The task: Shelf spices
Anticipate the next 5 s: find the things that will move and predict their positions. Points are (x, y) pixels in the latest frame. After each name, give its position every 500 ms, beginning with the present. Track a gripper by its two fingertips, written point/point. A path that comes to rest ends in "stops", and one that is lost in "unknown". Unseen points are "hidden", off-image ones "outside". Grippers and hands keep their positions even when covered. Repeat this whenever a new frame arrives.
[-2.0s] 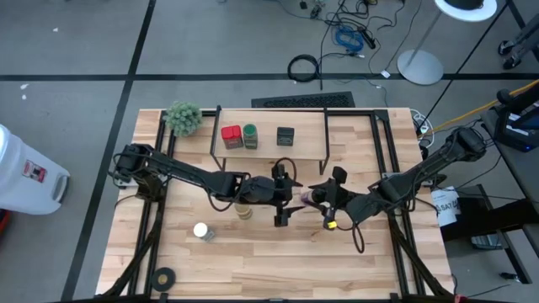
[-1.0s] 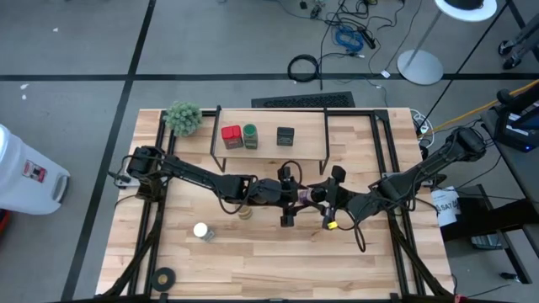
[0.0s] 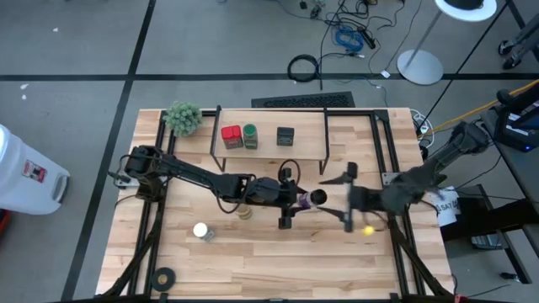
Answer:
purple spice jar with black lid: (312, 199) (315, 201) (318, 203) (319, 205) (320, 207) (321, 208) (321, 209) (319, 209) (319, 210) (319, 210) (316, 204)
robot's left gripper: (309, 194)/(309, 208) (314, 197)/(313, 213) (323, 202)/(320, 218) (324, 203)/(322, 219) (324, 202)/(322, 218) (324, 202)/(322, 218) (325, 199)/(322, 220) (324, 196)/(322, 219) (319, 195)/(317, 217) (306, 186)/(306, 209) (293, 187)/(291, 211)
robot's right gripper: (316, 205)/(318, 183) (330, 215)/(333, 194) (327, 223)/(327, 201) (321, 222)/(320, 200) (320, 221)/(319, 202) (320, 220)/(319, 204) (320, 220)/(319, 205) (320, 221)/(319, 205) (320, 220)/(319, 205) (320, 220)/(319, 204) (318, 212)/(318, 197)

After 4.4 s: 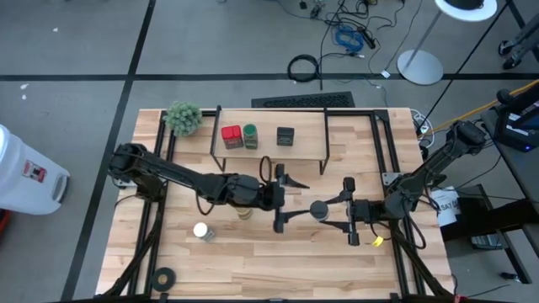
purple spice jar with black lid: (319, 211) (317, 205) (315, 200) (313, 196) stops
robot's left gripper: (310, 188)/(310, 210) (293, 188)/(291, 212) (302, 180)/(299, 204) (311, 180)/(306, 202) (313, 177)/(308, 200) (311, 178)/(306, 200) (314, 184)/(308, 206) (317, 183)/(312, 205) (317, 185)/(312, 201) stops
robot's right gripper: (320, 220)/(319, 204) (318, 213)/(319, 198) (315, 206)/(316, 192) (315, 206)/(316, 191) (315, 206)/(316, 191) (315, 205)/(316, 191) (315, 205)/(316, 191) (315, 205)/(316, 191) (315, 205)/(316, 191) (315, 205)/(316, 191) (314, 207)/(317, 185)

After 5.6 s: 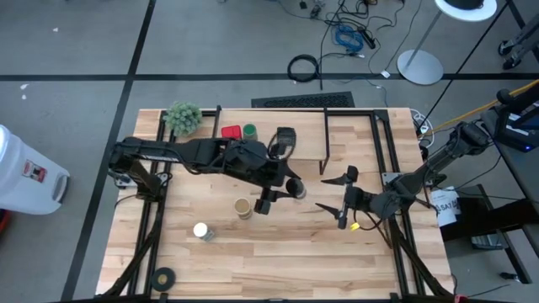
purple spice jar with black lid: (296, 189) (287, 154) (280, 129) (276, 127) (271, 127) (268, 128) (268, 130) (269, 133) stops
robot's left gripper: (301, 179)/(297, 195) (289, 144)/(288, 160) (277, 115)/(278, 130) (277, 115)/(279, 129) (272, 116)/(275, 129) (269, 116)/(271, 128) (270, 119)/(272, 131) (271, 124)/(273, 136) stops

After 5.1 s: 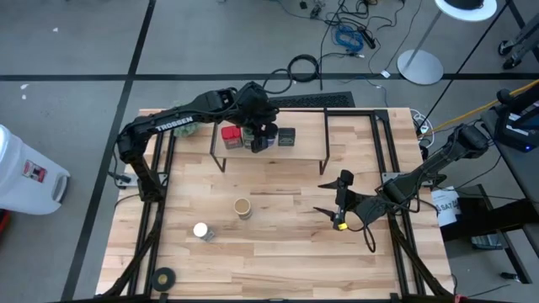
robot's left gripper: (271, 126)/(273, 137) (269, 124)/(271, 138) (265, 119)/(268, 134) (245, 127)/(246, 145) (222, 167)/(222, 186) (215, 188)/(218, 206) (227, 201)/(232, 217) (225, 208)/(229, 224) (207, 216)/(210, 232) (197, 219)/(203, 234) (197, 219)/(204, 233)

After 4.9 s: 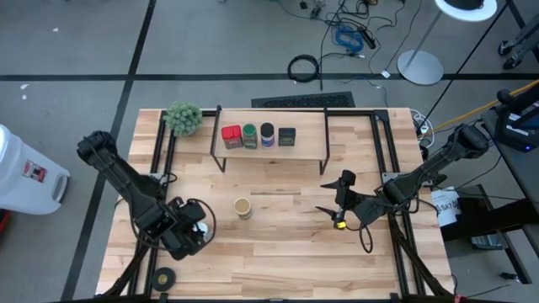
spice jar with white lid: (203, 231) (203, 231) (204, 232) (207, 238) (213, 238) (235, 225) (253, 210) (259, 204) (261, 205) (267, 205) (269, 205)
robot's left gripper: (197, 219)/(204, 233) (200, 222)/(207, 236) (200, 222)/(206, 235) (202, 225)/(206, 236) (214, 231)/(216, 244) (234, 217)/(234, 231) (255, 199)/(255, 213) (260, 199)/(259, 213) (263, 201)/(262, 215) (265, 199)/(265, 212) (266, 199)/(265, 212)
robot's right gripper: (316, 206)/(320, 187) (316, 206)/(321, 187) (316, 205)/(321, 186) (316, 206)/(321, 186) (312, 207)/(316, 187) (300, 219)/(300, 196) (271, 223)/(270, 200) (264, 214)/(265, 193) (264, 216)/(262, 196) stops

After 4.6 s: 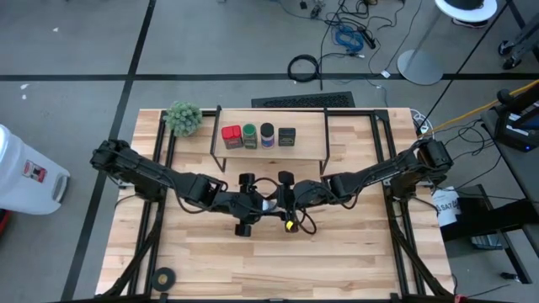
robot's left gripper: (266, 198)/(265, 212) (266, 199)/(265, 212) (266, 199)/(265, 212) (267, 197)/(266, 215) (258, 183)/(262, 205) (258, 189)/(264, 211) (271, 199)/(273, 223) (274, 196)/(277, 218) (275, 202)/(276, 216) (273, 203)/(273, 217) (271, 206)/(271, 220)
robot's right gripper: (265, 212)/(264, 200) (266, 216)/(265, 200) (264, 213)/(263, 200) (264, 212)/(263, 201) (268, 210)/(267, 198) (275, 207)/(273, 193) (271, 216)/(268, 202) (270, 216)/(267, 201) (270, 215)/(267, 201) (272, 214)/(269, 198) (276, 215)/(272, 192)

